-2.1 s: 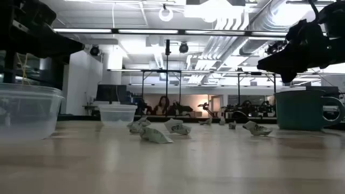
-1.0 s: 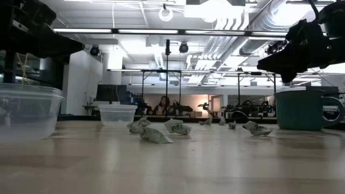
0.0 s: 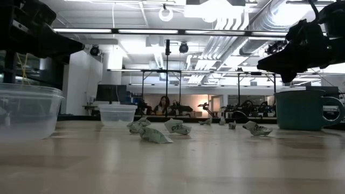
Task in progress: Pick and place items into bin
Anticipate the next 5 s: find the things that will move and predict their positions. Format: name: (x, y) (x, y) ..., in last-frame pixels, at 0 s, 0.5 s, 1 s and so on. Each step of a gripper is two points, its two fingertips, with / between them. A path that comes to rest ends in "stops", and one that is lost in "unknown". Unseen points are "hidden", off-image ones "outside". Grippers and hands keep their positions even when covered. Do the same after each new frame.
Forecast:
robot's left gripper: (79, 48)/(77, 46) (79, 48)/(77, 46) (79, 48)/(77, 46) (79, 48)/(77, 46) (83, 49)/(82, 48) (83, 50)/(82, 48) (86, 43)/(85, 41) (86, 46)/(85, 44) (85, 49)/(84, 47) (85, 52)/(84, 50) (85, 52)/(84, 50)
robot's right gripper: (258, 64)/(257, 67) (258, 64)/(257, 67) (258, 64)/(257, 67) (257, 63)/(257, 66) (259, 50)/(256, 54) (250, 44)/(242, 51) (233, 34)/(233, 39) (219, 56)/(215, 62) (239, 85)/(234, 91) (262, 128)/(257, 128) (261, 133)/(257, 131)

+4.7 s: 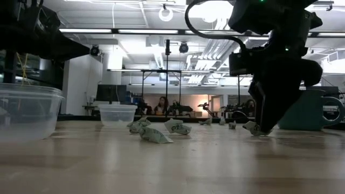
crumpled printed paper scrap: (257, 129) (258, 129) (197, 80) (131, 48) (67, 43) (26, 67) (5, 120) stops
long crumpled paper scrap: (155, 135) (155, 135) (155, 135) (155, 135) (155, 135) (155, 135) (155, 135) (155, 135) (154, 135) (144, 131) (125, 112)
robot's right gripper: (262, 133)/(257, 131) (261, 133)/(259, 132) (206, 97)/(206, 97) (129, 50)/(129, 50) (66, 38)/(66, 38) (33, 47)/(35, 47) (53, 57)/(60, 63) (145, 118)/(145, 122) (150, 132)/(151, 132) (153, 133)/(152, 133) (127, 103)/(127, 103)

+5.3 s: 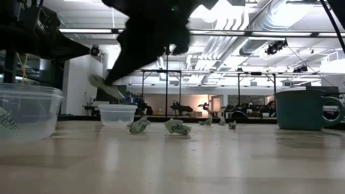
long crumpled paper scrap: (106, 88) (42, 45) (23, 89) (13, 128) stops
crumpled printed paper scrap: (139, 127) (139, 127) (139, 127) (139, 127) (134, 121) (109, 93) (45, 44) (27, 79) (36, 129) stops
crumpled printed paper scrap: (177, 127) (177, 127) (177, 127) (177, 127) (177, 127) (177, 127) (177, 127) (177, 127) (177, 127) (172, 125) (145, 115)
robot's right gripper: (104, 81)/(104, 81) (37, 23)/(37, 23) (42, 34)/(44, 38) (137, 114)/(134, 113) (142, 133)/(139, 131) (106, 94)/(106, 94) (36, 33)/(36, 33) (43, 56)/(45, 57) (177, 115)/(173, 115) (183, 135)/(179, 134) (142, 121)/(142, 121)

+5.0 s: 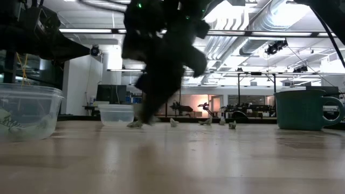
crumpled printed paper scrap: (145, 115) (126, 86) (115, 111) (113, 121) stops
small twisted paper scrap: (137, 123) (137, 123) (137, 123) (137, 123) (137, 123) (135, 122) (132, 123) (133, 124) (134, 123) (131, 122) (115, 105)
robot's right gripper: (142, 121)/(142, 121) (115, 82)/(115, 82) (116, 81)/(118, 81) (141, 102)/(140, 104) (139, 123)/(139, 121) (137, 124)/(137, 123) (141, 126)/(141, 126) (130, 120)/(136, 120) (126, 119)/(132, 118) (127, 128)/(132, 126) (111, 107)/(111, 108)

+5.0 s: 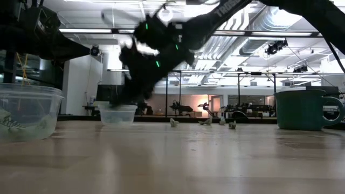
small twisted paper scrap: (115, 105) (109, 86) (115, 108) (116, 122) stops
twisted paper scrap: (174, 123) (174, 123) (174, 123) (167, 117) (154, 108) (142, 99) (133, 94) (125, 91) (118, 89) (117, 86) (117, 83)
robot's right gripper: (111, 107)/(111, 108) (115, 85)/(115, 85) (117, 89)/(121, 89) (167, 115)/(174, 114) (171, 129)/(176, 128) (159, 121)/(160, 121) (117, 79)/(117, 79) (117, 83)/(121, 84) (113, 82)/(119, 83) (116, 91)/(120, 84) (123, 92)/(121, 80)

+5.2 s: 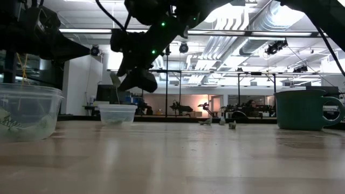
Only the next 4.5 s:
twisted paper scrap: (118, 81) (117, 84) (98, 108) (87, 124) (87, 124) (85, 124) (83, 124) (90, 74) (105, 96) (119, 119)
robot's right gripper: (120, 89)/(118, 76) (128, 90)/(123, 78) (130, 88)/(126, 78) (96, 74)/(93, 72) (91, 121)/(90, 116) (93, 126)/(91, 123) (92, 128)/(92, 126) (97, 79)/(97, 79) (123, 92)/(123, 91) (166, 98)/(167, 94)

